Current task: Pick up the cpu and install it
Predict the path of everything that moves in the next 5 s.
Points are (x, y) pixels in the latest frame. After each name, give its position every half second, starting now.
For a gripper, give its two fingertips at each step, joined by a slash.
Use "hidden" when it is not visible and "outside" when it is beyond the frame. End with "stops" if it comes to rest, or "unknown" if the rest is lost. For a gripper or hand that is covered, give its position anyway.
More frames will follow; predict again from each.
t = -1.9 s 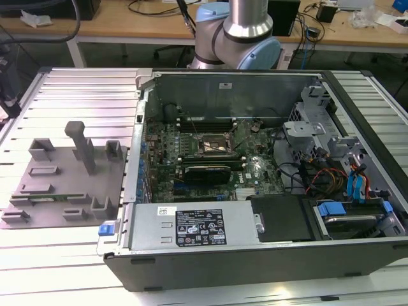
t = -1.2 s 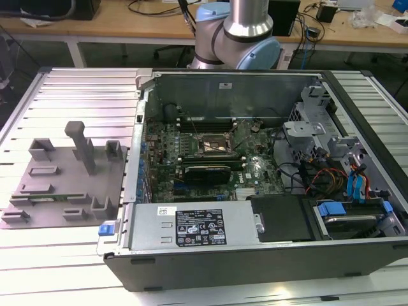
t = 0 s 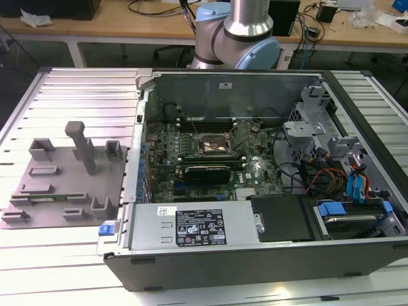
silver square CPU: hidden hidden (4, 75) (10, 75) (16, 75) (22, 75) (29, 75) (36, 75) (43, 75) (51, 75) (61, 75)
gripper: outside outside (24, 78)/outside (32, 78)/(3, 78) (38, 78)/(8, 78) (45, 78)/(15, 78) (50, 78)/(21, 78) (57, 78)/(28, 78) (65, 78)/(36, 78) (71, 78)/(42, 78) (81, 78)/(52, 78)

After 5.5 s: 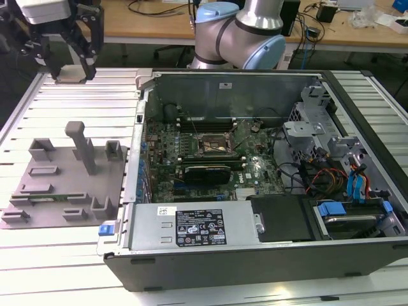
silver square CPU: (71, 75) (84, 74) (97, 74) (110, 74) (124, 73) (144, 73) (164, 72) (184, 72) (203, 71) (220, 71) (222, 73)
gripper: (90, 78)/(62, 78) (102, 78)/(74, 78) (114, 78)/(85, 78) (126, 78)/(98, 78) (141, 78)/(113, 77) (157, 77)/(129, 77) (177, 77)/(150, 76) (200, 76)/(173, 76) (217, 75)/(191, 75) (233, 75)/(207, 75) (236, 75)/(210, 75)

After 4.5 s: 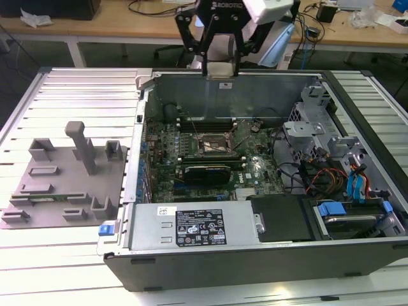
silver square CPU: (220, 71) (222, 73) (224, 76) (223, 81) (223, 87) (222, 94) (221, 100) (220, 106) (219, 110) (218, 114) (217, 118)
gripper: (233, 75)/(207, 75) (236, 75)/(210, 75) (235, 81)/(210, 81) (235, 86)/(210, 86) (235, 92)/(210, 92) (234, 99)/(209, 99) (232, 106)/(209, 106) (231, 111)/(208, 111) (230, 116)/(208, 116) (229, 120)/(207, 120) (227, 122)/(206, 122)

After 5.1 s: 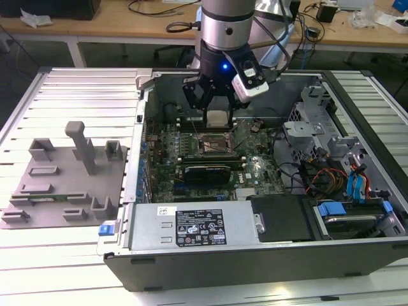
silver square CPU: (217, 119) (217, 122) (218, 125) (218, 128) stops
gripper: (227, 122)/(206, 122) (227, 125)/(206, 125) (229, 129)/(209, 129) (229, 132)/(209, 132) (228, 134)/(208, 134) stops

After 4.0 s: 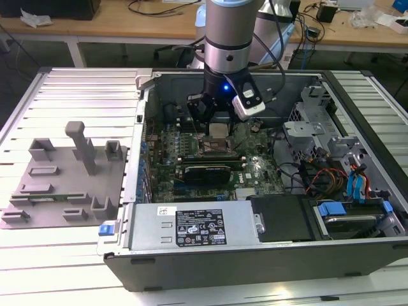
gripper: (228, 134)/(208, 134) (228, 135)/(209, 133) (229, 136)/(209, 133) (229, 137)/(210, 133) (229, 138)/(210, 132) (228, 139)/(211, 132) (228, 141)/(212, 132) (227, 142)/(212, 132) (226, 143)/(213, 132) stops

